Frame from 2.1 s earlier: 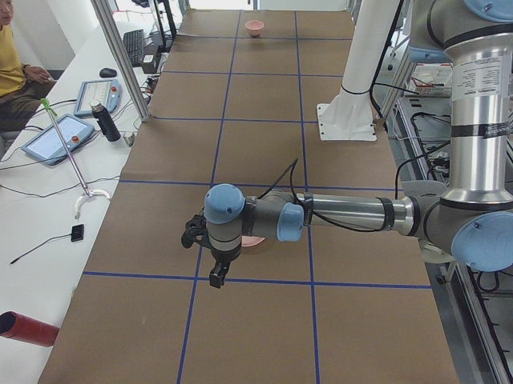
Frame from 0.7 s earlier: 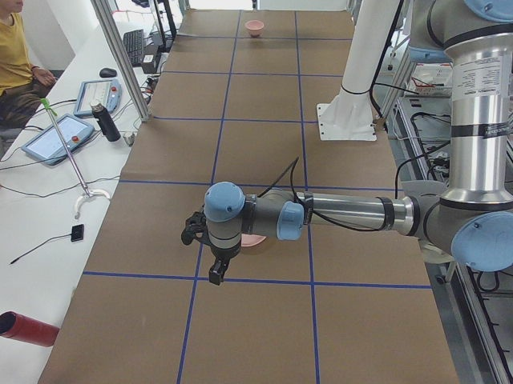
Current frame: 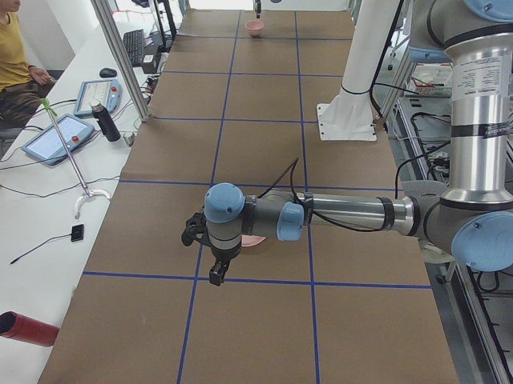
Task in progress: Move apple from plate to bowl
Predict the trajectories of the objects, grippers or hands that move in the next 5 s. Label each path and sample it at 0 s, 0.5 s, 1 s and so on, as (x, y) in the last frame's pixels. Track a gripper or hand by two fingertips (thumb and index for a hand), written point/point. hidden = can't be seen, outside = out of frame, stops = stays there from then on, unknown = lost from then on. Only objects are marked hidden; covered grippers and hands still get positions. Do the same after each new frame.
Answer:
small pink bowl: (254, 28) (254, 28) (254, 28) (255, 28) (256, 29) (244, 26) (244, 51) (245, 77) (246, 103) (247, 109) (248, 112)
hand on the left: (46, 74)/(50, 80) (46, 74)/(49, 80) (43, 73)/(47, 79) (36, 76)/(41, 82) (28, 79)/(33, 85) (23, 82)/(27, 86) (32, 76)/(36, 79) (41, 70)/(45, 72) (49, 65)/(54, 64) (47, 61)/(53, 63) (43, 58)/(50, 63)
hand on the right: outside outside outside outside (28, 72)/(34, 78) (31, 68)/(38, 69) (36, 67)/(43, 67) (41, 66)/(48, 66) stops
robot's right gripper: (259, 20)/(257, 13) (258, 23)/(257, 17) (259, 25)/(257, 19) (259, 27)/(259, 23) (256, 25)/(256, 24) (245, 23)/(245, 23) (236, 44)/(236, 44) (241, 81)/(241, 80) (252, 103)/(252, 102) (255, 108)/(256, 108) (248, 105)/(252, 102)

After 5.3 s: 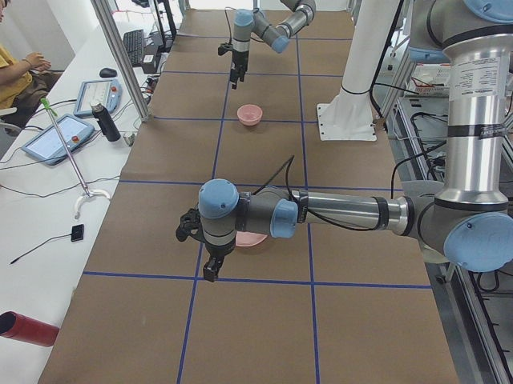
red and yellow apple: hidden hidden hidden (244, 214) (244, 214) (244, 214) (244, 214) (244, 214) (244, 214) (244, 214) (244, 194)
hand on the left: (40, 56)/(48, 63) (37, 69)/(45, 75) (34, 82)/(42, 87) (31, 95)/(39, 99) (22, 67)/(25, 67) (12, 35)/(10, 32) (8, 16)/(3, 11) (13, 15)/(6, 9) (25, 28)/(20, 24) (45, 60)/(47, 59) (55, 77)/(61, 78)
hand on the right: (44, 65)/(51, 66) (47, 65)/(54, 67) (49, 65)/(56, 67) (52, 65)/(58, 68) (52, 65)/(59, 67) (51, 64)/(59, 66) (51, 64)/(59, 65) (52, 64)/(60, 65) (52, 66)/(59, 68) (50, 69)/(56, 74) (52, 71)/(57, 76)
robot's left gripper: (215, 276)/(228, 250) (203, 264)/(218, 239) (205, 256)/(221, 232) (218, 227)/(226, 204) (235, 206)/(240, 186) (244, 210)/(251, 192) (241, 219)/(248, 200) (236, 223)/(243, 205) (238, 227)/(245, 209) (240, 227)/(246, 210) (240, 214)/(246, 199)
robot's right gripper: (236, 91)/(242, 85) (223, 60)/(225, 52) (227, 32)/(226, 24) (241, 20)/(239, 13) stops

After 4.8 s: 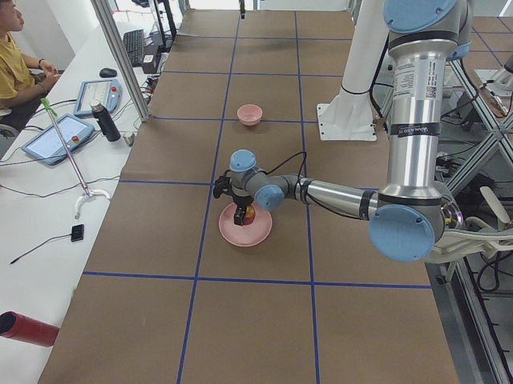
red and yellow apple: (244, 214) (244, 172) (244, 130) (247, 117) stops
hand on the left: (55, 76)/(61, 77) (55, 78)/(61, 79) (55, 81)/(61, 80) (49, 79)/(55, 81) (43, 77)/(49, 81) (50, 78)/(55, 81) (52, 80)/(58, 83) (48, 82)/(55, 85) stops
hand on the right: (49, 71)/(54, 77) (55, 71)/(59, 76) (61, 70)/(65, 75) (56, 70)/(58, 76) (49, 70)/(49, 78) (57, 70)/(57, 77) (61, 71)/(61, 77) (62, 71)/(59, 78) (59, 72)/(57, 79) (56, 72)/(55, 79) (54, 72)/(54, 79)
robot's left gripper: (240, 225)/(246, 209) (235, 189)/(240, 174) (239, 138)/(241, 125) (248, 117)/(248, 106) (249, 120)/(248, 109) (249, 121)/(248, 110) (248, 119)/(248, 106) (248, 115)/(249, 102) (231, 141)/(237, 127) (206, 187)/(218, 170) (205, 263)/(219, 238)
robot's right gripper: (244, 20)/(242, 13) (244, 20)/(242, 13) (244, 20)/(242, 13) (244, 20)/(242, 13) (244, 20)/(242, 13) (244, 20)/(242, 13) (244, 20)/(242, 13) (244, 20)/(243, 13) (248, 15)/(248, 8) (251, 6)/outside (251, 5)/outside

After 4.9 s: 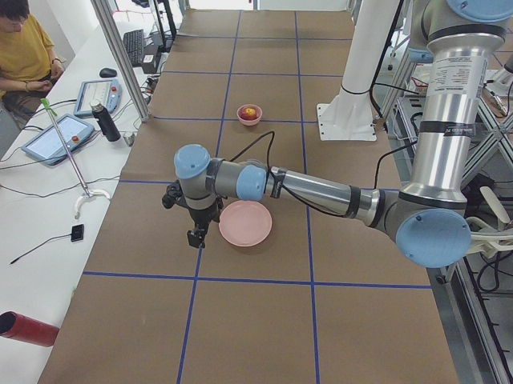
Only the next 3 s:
hand on the left: (46, 82)/(52, 84) (49, 82)/(56, 84) (50, 83)/(56, 86) (50, 86)/(55, 89) (45, 72)/(48, 74) (36, 51)/(36, 49) (27, 29)/(25, 24)
robot's left gripper: (203, 245)/(217, 223) (211, 295)/(224, 267) (216, 291)/(224, 261) (215, 287)/(223, 257) stops

